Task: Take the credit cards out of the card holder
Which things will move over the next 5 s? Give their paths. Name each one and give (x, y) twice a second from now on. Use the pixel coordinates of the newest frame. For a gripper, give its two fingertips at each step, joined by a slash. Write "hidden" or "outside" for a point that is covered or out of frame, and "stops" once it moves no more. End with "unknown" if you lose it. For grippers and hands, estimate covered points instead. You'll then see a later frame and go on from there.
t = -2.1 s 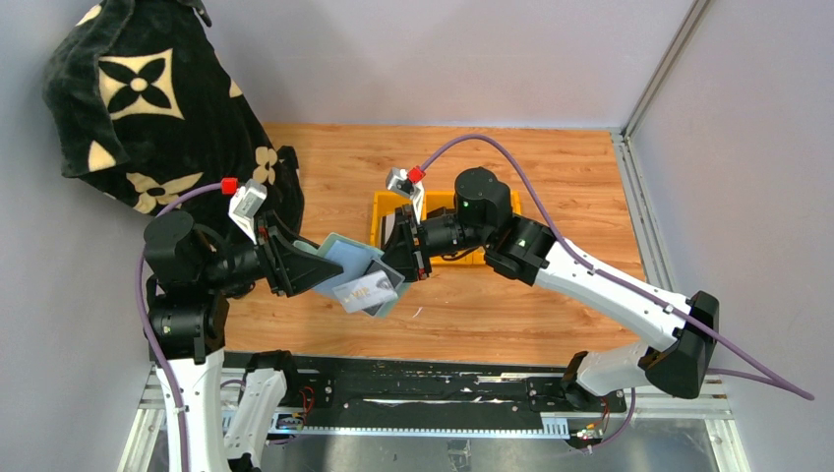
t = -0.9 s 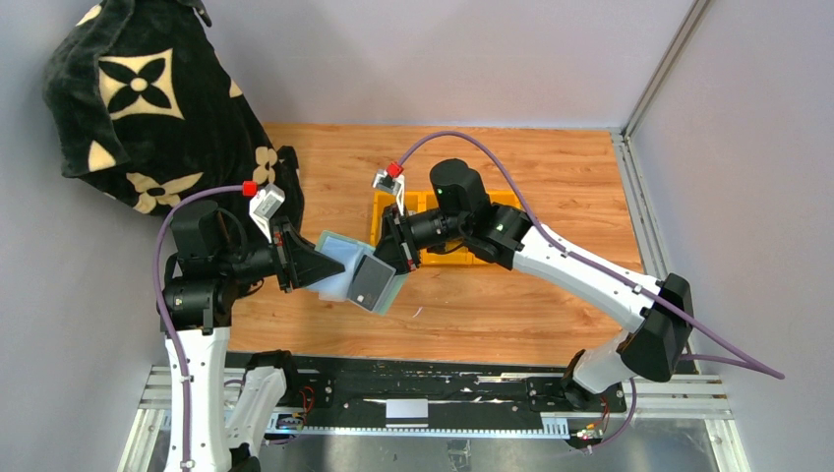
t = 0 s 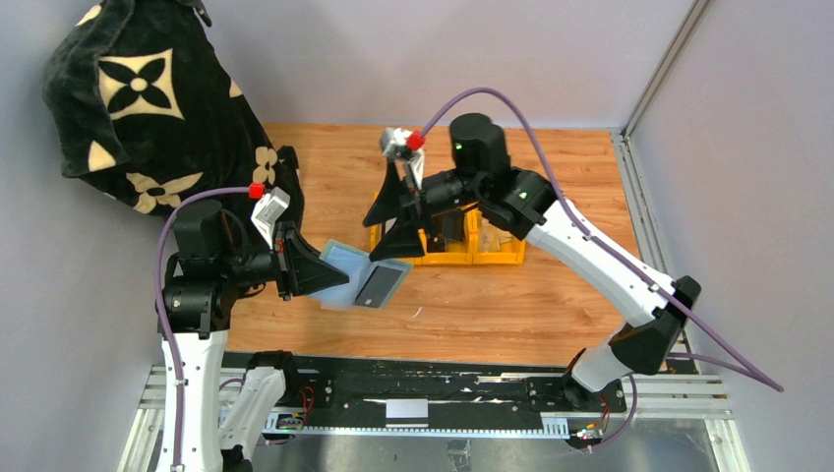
light blue card holder: (360, 275) (363, 267) (365, 259) (362, 261) (360, 264) (356, 250) (353, 240) (348, 237) (341, 231) (345, 226) (349, 221)
black credit card: (378, 286) (381, 280) (383, 276) (377, 280) (371, 283) (359, 271) (349, 260) (342, 257) (335, 253) (333, 243) (330, 232)
robot's left gripper: (349, 276)/(349, 277) (349, 273)/(349, 281) (344, 265)/(349, 287) (344, 269)/(344, 270) (345, 263)/(350, 280) (345, 263)/(353, 290) (349, 268)/(350, 269) (350, 269)/(350, 270) (345, 252)/(355, 271) (341, 230)/(347, 242) (341, 227)/(342, 229)
robot's right gripper: (370, 256)/(363, 226) (353, 274)/(353, 274) (364, 252)/(364, 252) (356, 268)/(355, 263) (356, 264)/(356, 264) (347, 231)/(347, 231) (359, 240)/(357, 233) (363, 240)/(363, 236) (355, 235)/(355, 235) stops

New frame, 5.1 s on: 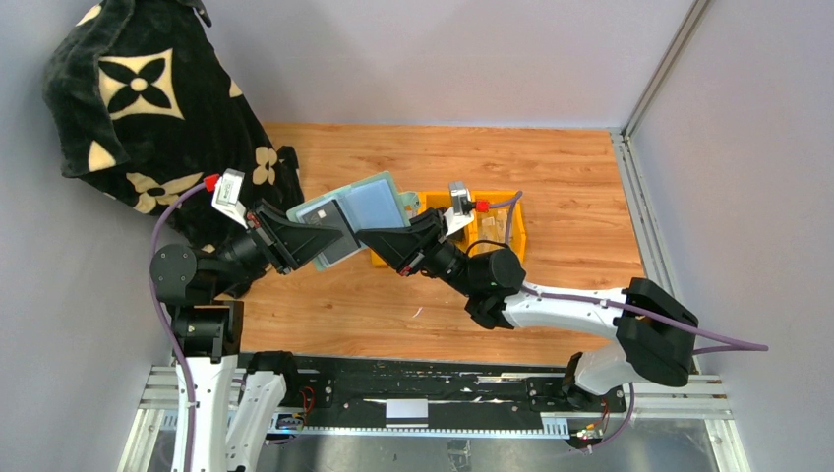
light blue card holder: (349, 220) (346, 230) (347, 248) (348, 249) (349, 252) (349, 252) (348, 251) (351, 255) stops
black credit card: (330, 231) (329, 237) (333, 251) (335, 254) (339, 257) (342, 256) (342, 253) (347, 253) (354, 255) (353, 260) (353, 263)
robot's left gripper: (340, 227)/(341, 228) (329, 231)/(332, 232) (341, 253)/(343, 254) (345, 255)/(346, 257) (346, 258)/(348, 265) (347, 261)/(348, 264) (347, 260)/(348, 263) (349, 265)/(349, 270) stops
robot's right gripper: (358, 232)/(358, 232) (407, 212)/(413, 208) (354, 263)/(356, 261) (349, 265)/(349, 263) (347, 265)/(347, 264) (350, 268)/(350, 268) (351, 261)/(350, 261) (361, 260)/(361, 260) (367, 262)/(366, 262) stops

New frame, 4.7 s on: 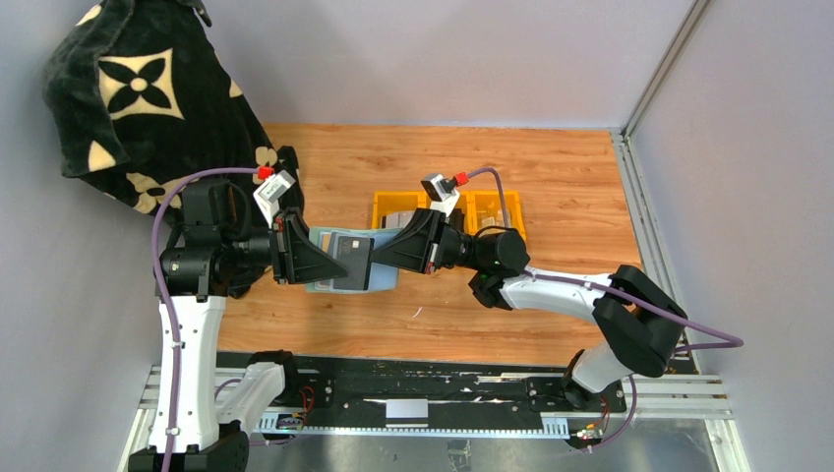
light blue card holder: (352, 259) (354, 259) (352, 258) (352, 257) (353, 259) (354, 261) (352, 258) (354, 258) (352, 254) (349, 253) (362, 280)
black credit card: (352, 262) (353, 263) (353, 262) (352, 261) (357, 263) (357, 265) (356, 262) (358, 263) (377, 258) (422, 238) (448, 226)
robot's left gripper: (348, 270)/(348, 272) (348, 268)/(348, 270) (348, 268)/(348, 270) (348, 266)/(348, 268) (348, 267)/(348, 270) (348, 269)/(348, 271) (348, 268)/(347, 270) (347, 267)/(347, 270) (347, 262)/(347, 265) (354, 264)/(356, 266) (368, 281)/(370, 283)
robot's right gripper: (371, 256)/(370, 255) (373, 260)/(373, 260) (379, 259)/(377, 257) (367, 260)/(364, 256) (366, 263)/(366, 263) (372, 266)/(371, 265) (368, 265)/(367, 264) (372, 265)/(372, 265) (392, 260)/(392, 260) (451, 224)/(451, 224) (449, 220)/(449, 220)

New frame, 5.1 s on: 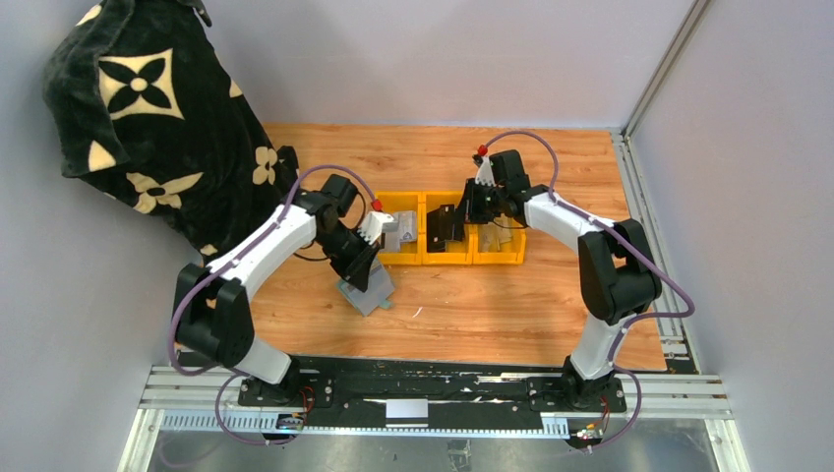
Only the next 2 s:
robot's left gripper: (366, 286)/(368, 288) (353, 274)/(360, 293) (342, 246)/(359, 279) (311, 241)/(341, 255) (296, 230)/(330, 236)
robot's right gripper: (451, 220)/(451, 220) (451, 202)/(470, 201) (510, 218)/(541, 218) (576, 245)/(610, 257) (577, 246)/(610, 259)

